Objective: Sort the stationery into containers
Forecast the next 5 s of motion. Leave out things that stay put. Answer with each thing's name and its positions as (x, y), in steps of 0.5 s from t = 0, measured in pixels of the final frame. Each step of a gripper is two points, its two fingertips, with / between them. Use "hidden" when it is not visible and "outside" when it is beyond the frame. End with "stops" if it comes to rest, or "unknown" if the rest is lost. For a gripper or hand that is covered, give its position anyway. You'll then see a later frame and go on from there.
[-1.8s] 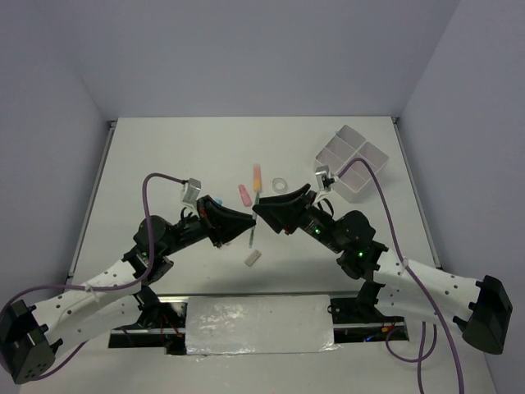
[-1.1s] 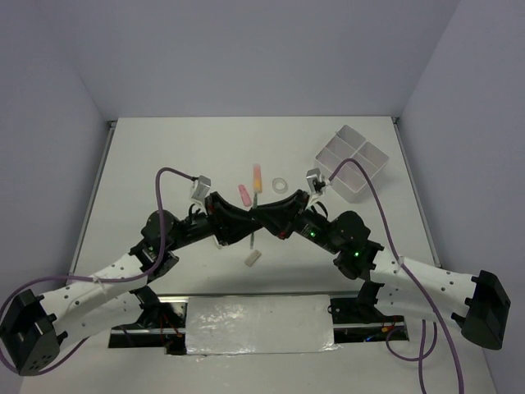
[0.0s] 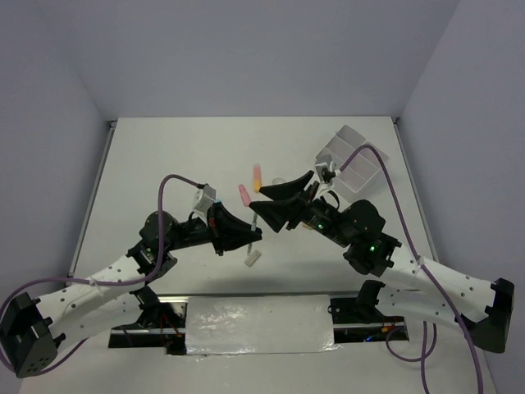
thin green pen: (253, 227) (253, 229) (254, 228) (251, 228) (247, 228) (256, 217) (294, 175) hidden hidden hidden hidden
robot's left gripper: (261, 233)/(261, 234) (260, 236)/(260, 237) (259, 234)/(260, 235) (257, 235)/(257, 235) (250, 234)/(250, 235) (256, 229)/(256, 230) (234, 201)/(255, 214) (201, 219)/(227, 228) (206, 224)/(230, 235) (207, 224)/(231, 236) (198, 221)/(224, 231)
robot's right gripper: (250, 202)/(259, 188) (246, 201)/(247, 200) (246, 203)/(247, 202) (246, 203)/(246, 203) (242, 205)/(242, 205) (246, 215)/(246, 215) (269, 180)/(270, 180) (350, 117)/(352, 117) (356, 111)/(358, 111) (344, 120)/(356, 121) (337, 110)/(355, 115)

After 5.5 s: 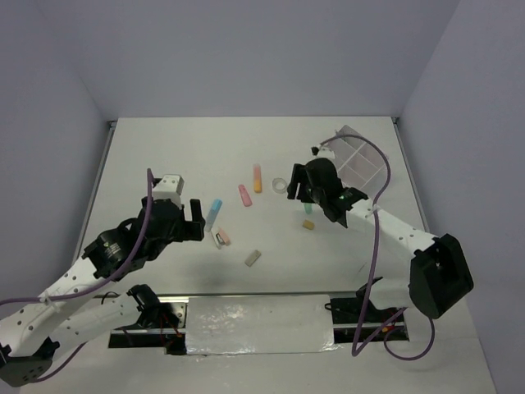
robot's left gripper: (173, 218)/(203, 220) (174, 218)/(204, 221) (175, 219)/(205, 222) (177, 219)/(207, 222) (177, 219)/(207, 222) (176, 219)/(206, 222) (176, 219)/(206, 222) (176, 219)/(206, 222) (171, 218)/(202, 220) (150, 215)/(181, 210) (156, 215)/(188, 212)
robot's right gripper: (288, 188)/(306, 190) (299, 214)/(318, 220) (300, 219)/(315, 224) (303, 221)/(311, 224) (300, 201)/(308, 204) (329, 144)/(337, 148) (337, 140)/(345, 144) (338, 141)/(349, 147) (297, 151)/(318, 154) (239, 242)/(260, 226) (239, 257)/(259, 240)

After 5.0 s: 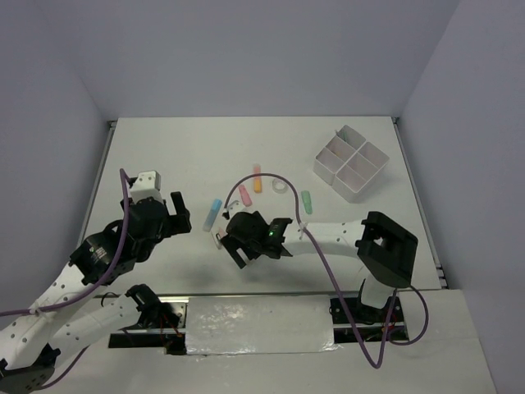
robot's right gripper: (239, 257)/(259, 240) (240, 262)/(258, 247) (244, 262)/(255, 252) (251, 245)/(264, 237) (316, 140)/(329, 147) (341, 132)/(351, 142) (341, 139)/(351, 149) (338, 140)/(352, 152) (320, 132)/(338, 143) (273, 166)/(279, 165) (271, 187)/(277, 184)

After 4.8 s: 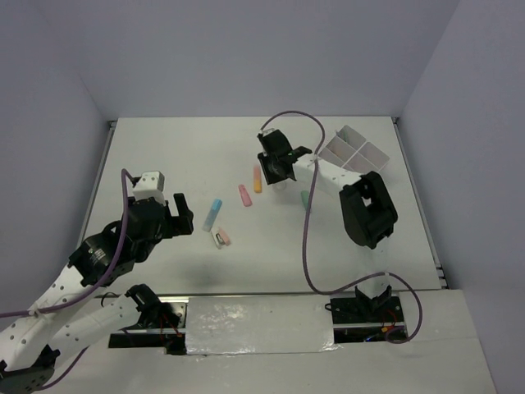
clear tape roll: (280, 185) (280, 185) (289, 179) (315, 158) (320, 164) (314, 175) (307, 183) (306, 184) (306, 184) (305, 183) (309, 160)
robot's right gripper: (269, 180)/(275, 178) (273, 188)/(277, 187) (284, 171)/(284, 171) (310, 154)/(310, 154) (318, 160)/(319, 160) (319, 159)/(321, 159) (318, 160)/(322, 161) (294, 183)/(301, 181) (299, 186)/(306, 184) (300, 186)/(301, 186) (307, 153)/(308, 153)

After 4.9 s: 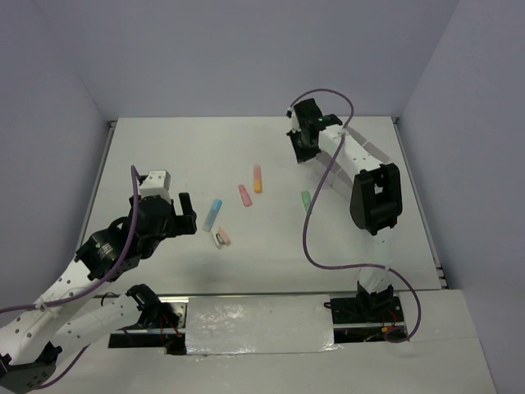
clear tape roll: (305, 161) (321, 159) (325, 161) (326, 163) hidden hidden hidden hidden hidden hidden hidden
robot's right gripper: (301, 162)/(301, 162) (318, 156)/(318, 156) (319, 162)/(319, 162) (319, 165)/(321, 165) (319, 165)/(324, 164) (318, 159)/(326, 158) (305, 150)/(330, 145) (306, 210)/(327, 206) (303, 208)/(317, 205) (303, 203)/(312, 201) (303, 202)/(309, 201)

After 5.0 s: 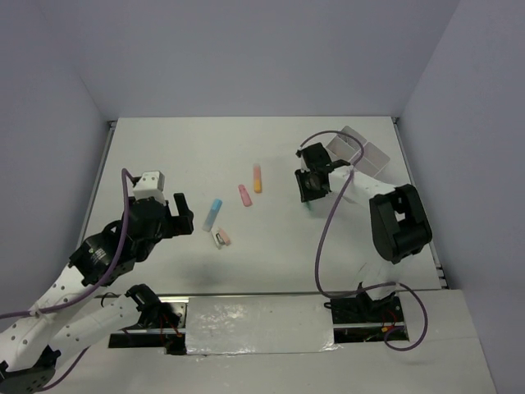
green highlighter: (307, 199) (328, 179) (347, 166) (351, 173) (351, 175) (352, 177) (352, 179) (353, 180) (353, 181) stops
robot's right gripper: (303, 200)/(309, 199) (328, 181)/(334, 179) (349, 163)/(355, 161) (352, 172)/(358, 170) (351, 174)/(357, 171) (349, 176)/(355, 174) (348, 179)/(354, 176) stops

